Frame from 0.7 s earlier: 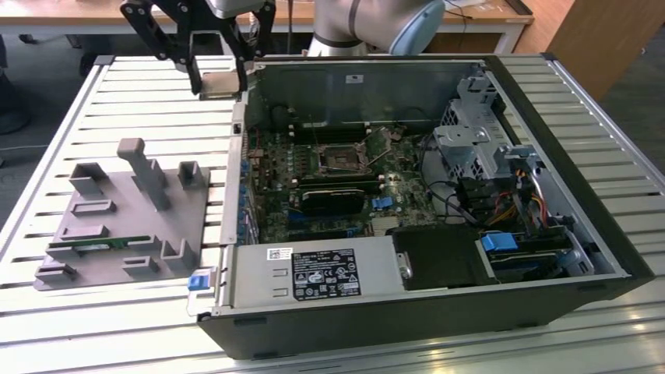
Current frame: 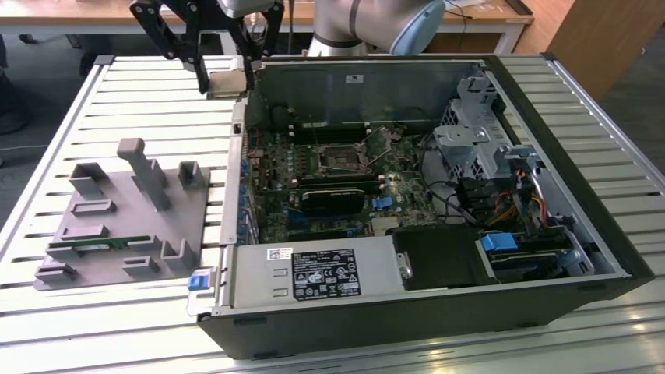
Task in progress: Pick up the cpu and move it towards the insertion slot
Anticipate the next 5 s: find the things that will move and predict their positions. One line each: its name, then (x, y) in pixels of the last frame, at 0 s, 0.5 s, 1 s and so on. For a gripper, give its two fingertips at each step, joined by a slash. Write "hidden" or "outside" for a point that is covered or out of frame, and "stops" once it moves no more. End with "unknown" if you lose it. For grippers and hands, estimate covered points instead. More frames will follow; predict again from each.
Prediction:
square silver CPU: (226, 84) (232, 83) (238, 83) (245, 82) (251, 81) (258, 80) (266, 79) (272, 78) (278, 76) (284, 74) (290, 72)
gripper: (249, 84)/(210, 85) (255, 84)/(216, 85) (260, 83)/(221, 84) (266, 83)/(227, 84) (272, 82)/(233, 83) (279, 81)/(241, 82) (286, 80)/(248, 81) (292, 79)/(254, 80) (298, 78)/(260, 79) (304, 76)/(266, 77) (309, 74)/(272, 76)

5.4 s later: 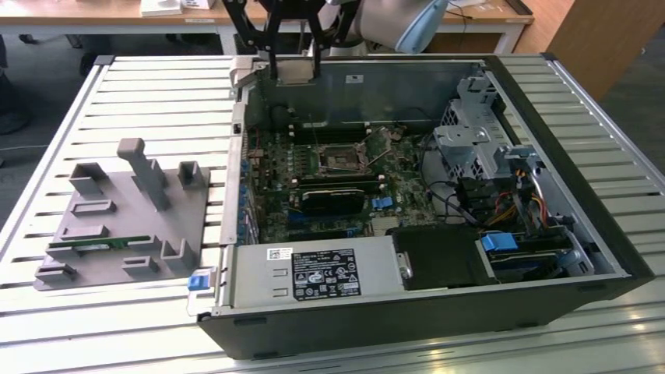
square silver CPU: (295, 71) (300, 69) (305, 67) (309, 65) (312, 62) (316, 59) (321, 57) (327, 56) (335, 55) (342, 54) (349, 53)
gripper: (314, 72)/(277, 74) (319, 70)/(283, 71) (323, 68)/(288, 69) (327, 65)/(291, 66) (330, 62)/(295, 63) (333, 60)/(299, 61) (338, 58)/(304, 58) (344, 57)/(310, 57) (350, 56)/(317, 57) (359, 55)/(326, 56) (365, 55)/(332, 55)

